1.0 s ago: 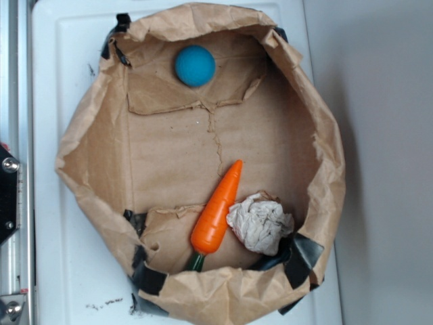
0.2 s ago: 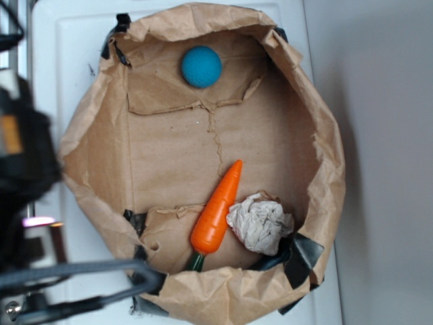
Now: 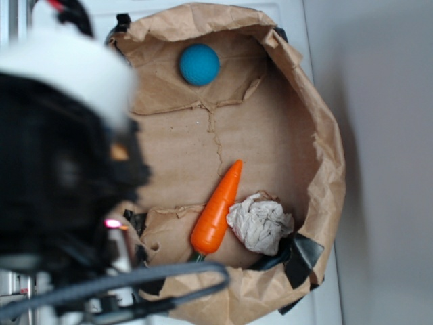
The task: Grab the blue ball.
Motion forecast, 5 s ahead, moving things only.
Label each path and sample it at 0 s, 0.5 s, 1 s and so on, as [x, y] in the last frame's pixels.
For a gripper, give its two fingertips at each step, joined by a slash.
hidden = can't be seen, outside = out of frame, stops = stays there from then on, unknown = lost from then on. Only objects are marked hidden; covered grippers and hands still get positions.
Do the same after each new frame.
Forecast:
black robot gripper: [116, 227]/[116, 150] [206, 212]/[206, 135] [227, 194]/[227, 120] [227, 179]/[227, 107] [230, 165]/[230, 96] [234, 151]/[234, 85] [237, 142]/[237, 78] [211, 111]/[211, 47] [200, 102]/[200, 41] [197, 97]/[198, 41] [194, 92]/[196, 43]

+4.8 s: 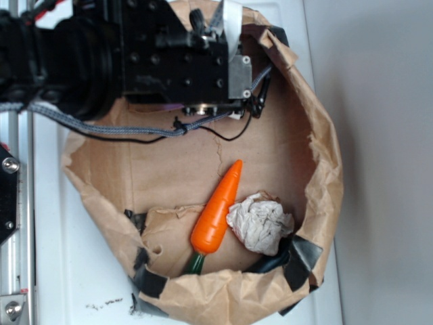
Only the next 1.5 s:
black robot gripper: [195, 95]/[196, 41] [195, 89]/[198, 46] [205, 89]/[209, 47] [213, 88]/[218, 47]

